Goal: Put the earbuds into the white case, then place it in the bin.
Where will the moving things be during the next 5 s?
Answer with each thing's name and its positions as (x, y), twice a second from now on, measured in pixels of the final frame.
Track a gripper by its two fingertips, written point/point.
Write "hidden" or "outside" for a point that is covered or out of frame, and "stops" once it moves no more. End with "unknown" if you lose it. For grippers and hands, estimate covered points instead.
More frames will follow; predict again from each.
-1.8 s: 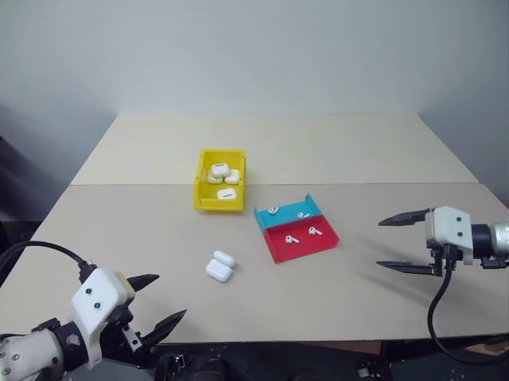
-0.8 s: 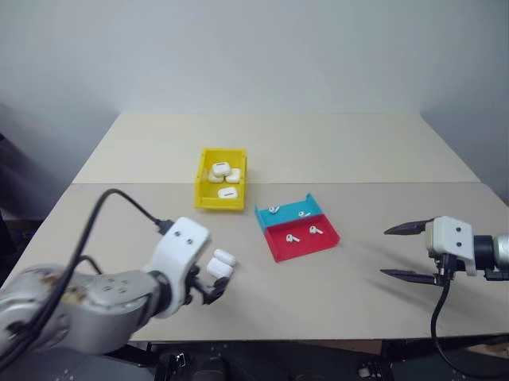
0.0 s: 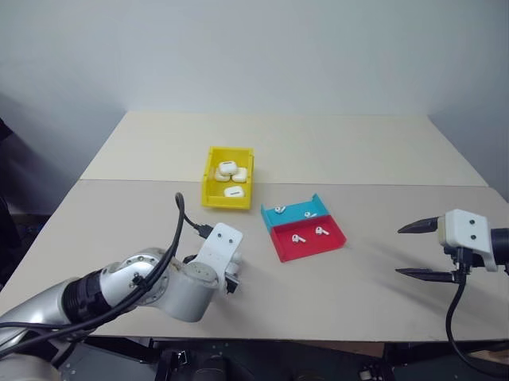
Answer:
white earbud case: (227, 266) hidden hidden hidden (229, 265) (237, 259) (250, 250) (264, 241) (261, 244) (258, 254) (260, 253)
left gripper: (209, 264)/(235, 279) (211, 264)/(237, 278) (214, 265)/(235, 277) (215, 266)/(233, 278) (216, 265)/(234, 278) (218, 265)/(235, 277) (219, 264)/(236, 275) (220, 263)/(236, 273) (198, 272)/(212, 286) (188, 266)/(197, 286) (216, 237)/(220, 260)
right gripper: (397, 232)/(394, 270) (405, 234)/(401, 273) (408, 235)/(403, 273) (409, 237)/(403, 274) (409, 238)/(403, 275) (410, 239)/(404, 277) (411, 241)/(405, 279) (412, 243)/(405, 281) (413, 241)/(405, 278) (408, 235)/(397, 272) (400, 233)/(383, 268)

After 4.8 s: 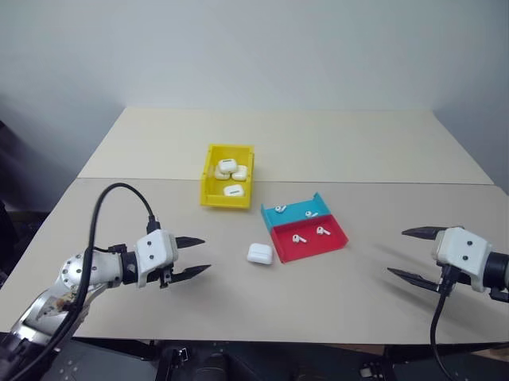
white earbud case: (260, 253) (259, 252) (257, 251) (255, 250) (242, 247) (220, 243) hidden hidden hidden hidden (126, 253)
red and blue tray: (305, 229) (303, 228) (300, 228) (298, 227) (296, 227) (293, 226) (297, 227) (297, 227) (296, 226) stops
white earbud: (299, 239) (297, 238) (295, 237) (293, 237) (291, 236) (289, 236) (292, 236) (293, 236) (291, 236) stops
white earbud: (281, 209) (279, 209) (277, 208) (275, 208) (273, 208) (271, 208) (274, 208) (274, 208) (273, 208) stops
white earbud: (323, 231) (321, 230) (319, 229) (317, 229) (314, 228) (312, 227) (315, 228) (316, 228) (314, 228) stops
white earbud: (311, 214) (309, 214) (307, 213) (305, 213) (303, 212) (300, 211) (304, 212) (304, 212) (303, 212) stops
left gripper: (205, 241)/(212, 265) (225, 238)/(227, 259) (241, 240)/(239, 257) (257, 242)/(251, 255) (243, 240)/(237, 251) (193, 239)/(191, 250) (143, 248)/(151, 258) (129, 251)/(142, 261) (117, 244)/(131, 258) (104, 235)/(118, 251) (91, 225)/(106, 244)
right gripper: (401, 233)/(387, 268) (400, 234)/(383, 268) (402, 234)/(383, 268) (403, 234)/(383, 268) (404, 236)/(383, 268) (395, 234)/(375, 267) (375, 228)/(358, 260) (370, 229)/(356, 261) stops

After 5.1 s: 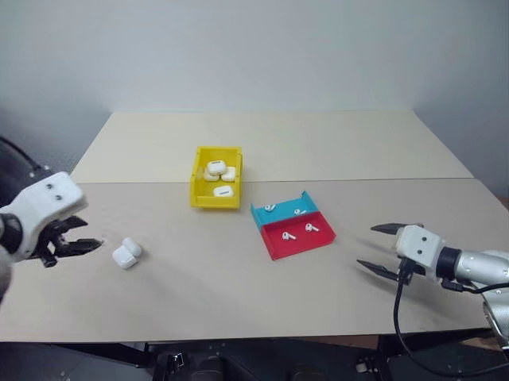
white earbud case: (126, 253) (123, 252) (123, 252) (124, 252) (126, 249) (128, 247) (120, 251) (151, 241) (189, 230) (214, 243) (224, 253)
left gripper: (88, 223)/(103, 243) (88, 242)/(97, 263) (98, 243)/(107, 268) (107, 247)/(121, 267) (113, 245)/(127, 264) (118, 244)/(132, 260) (112, 248)/(125, 266) (144, 236)/(159, 256) (182, 224)/(202, 245) (206, 235)/(229, 258) (216, 244)/(238, 268)
right gripper: (370, 229)/(356, 260) (365, 238)/(351, 270) (359, 241)/(344, 275) (356, 240)/(339, 273) (355, 240)/(338, 273) (354, 240)/(336, 272) (355, 240)/(339, 273) (350, 227)/(341, 263) (338, 215)/(338, 251) (311, 217)/(312, 240) (288, 218)/(288, 236)

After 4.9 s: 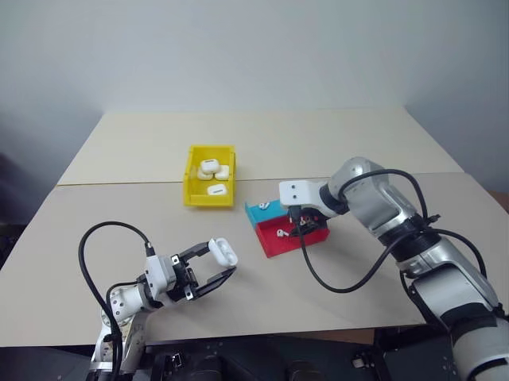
white earbud case: (223, 252) (227, 253) (227, 253) (227, 253) (227, 250) (233, 235) (250, 225) (258, 227) (258, 227) (259, 230) (254, 237)
white earbud: (282, 233) (281, 233) (281, 233) (280, 233) (280, 227) (286, 190) (286, 168) (276, 185) (262, 205) (262, 221) (258, 226)
left gripper: (215, 244)/(237, 268) (220, 244)/(241, 268) (220, 244)/(240, 268) (219, 244)/(239, 268) (219, 242)/(240, 265) (224, 227)/(248, 252) (240, 216)/(266, 249) (249, 216)/(273, 253) (249, 217)/(273, 254) (250, 219)/(274, 257) (246, 225)/(267, 263)
right gripper: (290, 217)/(289, 235) (281, 222)/(281, 240) (279, 224)/(279, 239) (278, 227)/(279, 237) (279, 224)/(280, 230) (284, 186)/(283, 194) (283, 163)/(280, 175) (271, 178)/(269, 193) (258, 195)/(256, 211) (261, 195)/(259, 220) (268, 201)/(266, 229)

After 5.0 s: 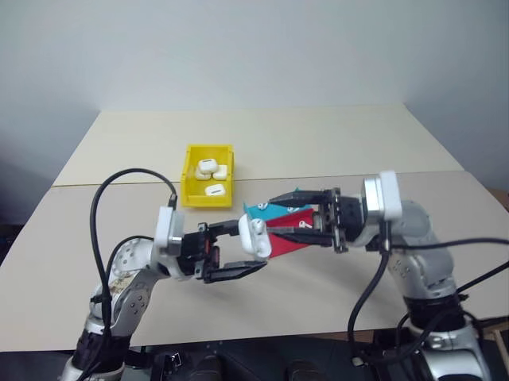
white earbud case: (254, 237) (240, 256) (238, 258) (240, 258) stops
red and blue tray: (286, 223) (286, 223) (286, 223) (286, 224) (291, 229) (296, 237) stops
white earbud: (258, 226) (241, 246) (238, 248) (240, 248) stops
white earbud: (263, 206) (263, 206) (263, 206) (263, 206) (270, 209) (280, 214) (281, 214) (279, 214) (278, 215) (275, 218) (275, 218)
white earbud: (305, 225) (305, 225) (304, 225) (305, 226) (310, 233) (314, 246) stops
white earbud: (293, 210) hidden (293, 210) (293, 210) (300, 215) (309, 226) stops
left gripper: (246, 225)/(267, 263) (232, 245)/(251, 277) (231, 248)/(251, 277) (233, 248)/(253, 277) stops
right gripper: (268, 201)/(266, 229) (285, 191)/(287, 208) (294, 199)/(299, 209) (303, 203)/(308, 212) (310, 209)/(315, 217) (313, 217)/(317, 226) (285, 201)/(286, 211) (277, 210)/(279, 219) (276, 211)/(280, 222) (276, 213)/(281, 223) (273, 212)/(272, 219)

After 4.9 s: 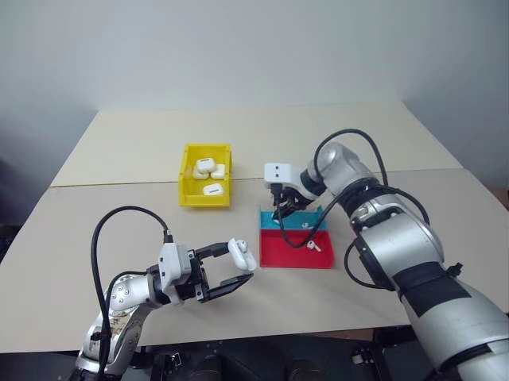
white earbud case: (242, 255) (243, 255) (245, 256) (247, 256) (247, 256) (247, 255) (249, 246) (254, 226) (258, 224) stops
white earbud: (242, 246) (243, 247) (245, 247) (247, 248) (247, 247) (247, 246) (249, 237) (255, 216) (259, 214) stops
white earbud: (276, 218) hidden hidden hidden hidden hidden (277, 194) (283, 162) (276, 185) (270, 209) (268, 222)
left gripper: (235, 246)/(254, 273) (236, 247)/(255, 274) (238, 248)/(257, 275) (239, 248)/(258, 275) (239, 248)/(258, 275) (239, 247)/(258, 274) (240, 238)/(262, 266) (245, 219)/(269, 249) (248, 216)/(273, 248) stops
right gripper: (274, 212)/(274, 219) (272, 213)/(271, 220) (271, 215)/(270, 222) (270, 216)/(269, 223) (270, 216)/(269, 222) (272, 214)/(271, 220) (275, 188)/(274, 195) (283, 149)/(279, 160) (276, 173)/(273, 186) (268, 196)/(266, 212) (267, 209)/(265, 225)

